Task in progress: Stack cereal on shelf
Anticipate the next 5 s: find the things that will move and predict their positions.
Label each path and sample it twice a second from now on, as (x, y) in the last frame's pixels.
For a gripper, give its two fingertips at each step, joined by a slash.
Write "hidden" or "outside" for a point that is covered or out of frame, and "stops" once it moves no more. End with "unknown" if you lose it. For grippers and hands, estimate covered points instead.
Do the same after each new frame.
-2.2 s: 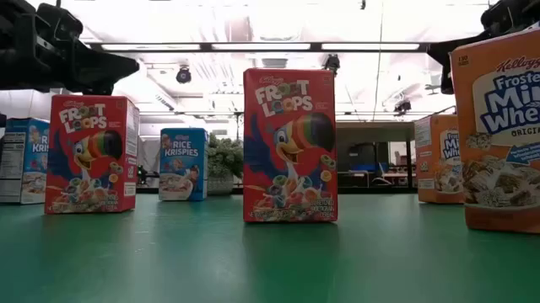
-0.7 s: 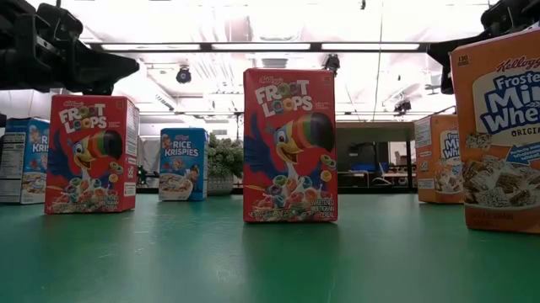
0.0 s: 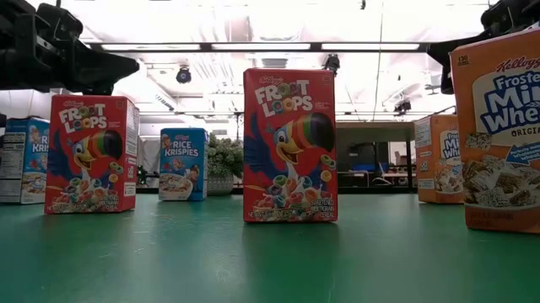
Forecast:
robot's left gripper: (136, 67)/(134, 65) (136, 56)/(134, 53) (125, 12)/(122, 8) (126, 13)/(124, 9) outside outside outside outside outside stops
robot's right gripper: (424, 67)/(424, 67) (424, 67)/(424, 67) (424, 61)/(424, 61) (418, 53)/(418, 53) (403, 41)/(403, 41) (385, 72)/(385, 72) (417, 79)/(417, 79) (449, 83)/(449, 83) (440, 92)/(440, 93) (442, 104)/(432, 111) (455, 126)/(438, 129)

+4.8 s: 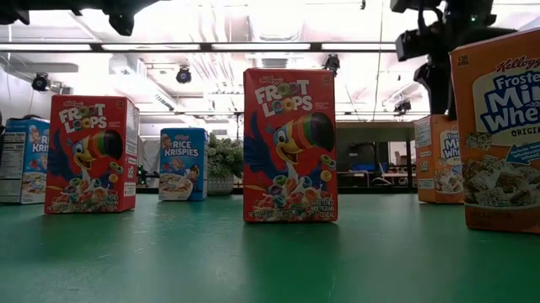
orange Frosted Mini-Wheats cereal box: (442, 159) (442, 159) (435, 147) (384, 78) (335, 62) hidden hidden hidden hidden hidden hidden
robot's right gripper: (453, 119)/(436, 123) (453, 130)/(440, 132) (443, 117)/(433, 121) (395, 45)/(392, 54) (336, 36)/(338, 41) (310, 70)/(312, 71) (302, 85)/(305, 86) (296, 77)/(302, 79) (296, 36)/(300, 41) (314, 82)/(315, 82) (318, 108)/(318, 108)

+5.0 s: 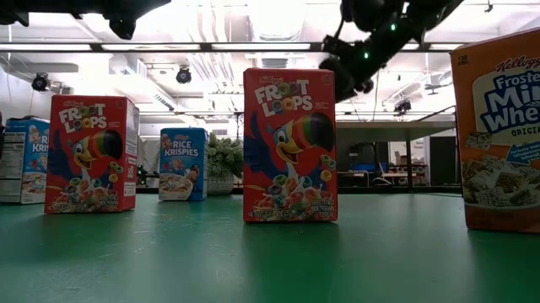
robot's right gripper: (318, 108)/(318, 108) (308, 120)/(308, 120) (294, 124)/(294, 124) (300, 126)/(300, 125) (294, 122)/(294, 122) (293, 123)/(293, 123) (304, 112)/(304, 112) (303, 117)/(303, 117) (320, 116)/(320, 116) (314, 113)/(314, 113) (307, 117)/(307, 117)

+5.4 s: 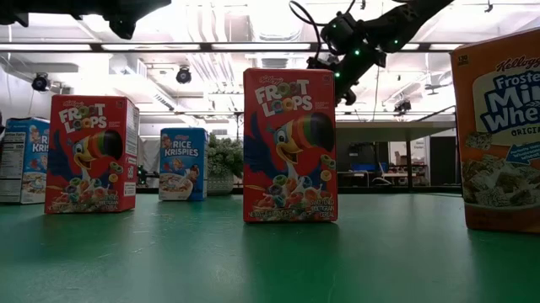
robot's right gripper: (305, 116)/(306, 116) (300, 121)/(300, 121) (297, 120)/(297, 120) (296, 127)/(296, 127) (289, 124)/(289, 124) (280, 116)/(281, 116) (267, 103)/(267, 103) (266, 84)/(266, 84) (270, 85)/(270, 85) (271, 85)/(271, 85) (291, 56)/(291, 56)

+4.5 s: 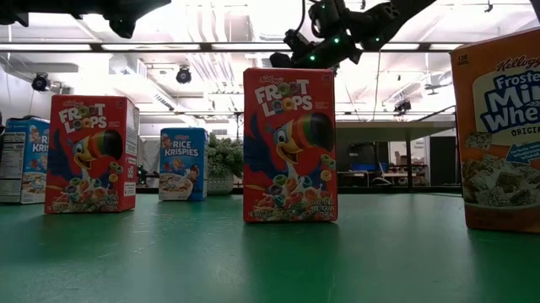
red Froot Loops cereal box: (290, 146) (290, 146) (290, 146) (290, 146) (290, 146) (291, 145) (292, 136) (293, 95) (308, 60) (326, 70) (334, 90)
robot's right gripper: (271, 85)/(271, 85) (291, 56)/(291, 56) (318, 29)/(318, 30) (306, 25)/(305, 32) (313, 52)/(300, 86) (311, 77)/(301, 101) (306, 85)/(301, 98) (310, 44)/(307, 58) (327, 10)/(324, 21) (334, 52)/(332, 55) (343, 77)/(343, 80)

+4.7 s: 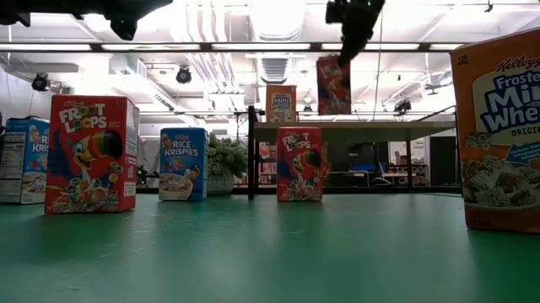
red Froot Loops cereal box: (334, 85) (334, 93) (334, 101) (338, 104) (342, 105) stops
robot's right gripper: (339, 65)/(338, 68) (342, 84)/(342, 86) (339, 86)/(339, 88) (338, 85)/(339, 88) (334, 49)/(336, 55) (327, 52)/(328, 55) (353, 108)/(353, 108) (352, 107)/(352, 107) (344, 116)/(344, 116) (335, 121)/(335, 121) (345, 123)/(345, 123)

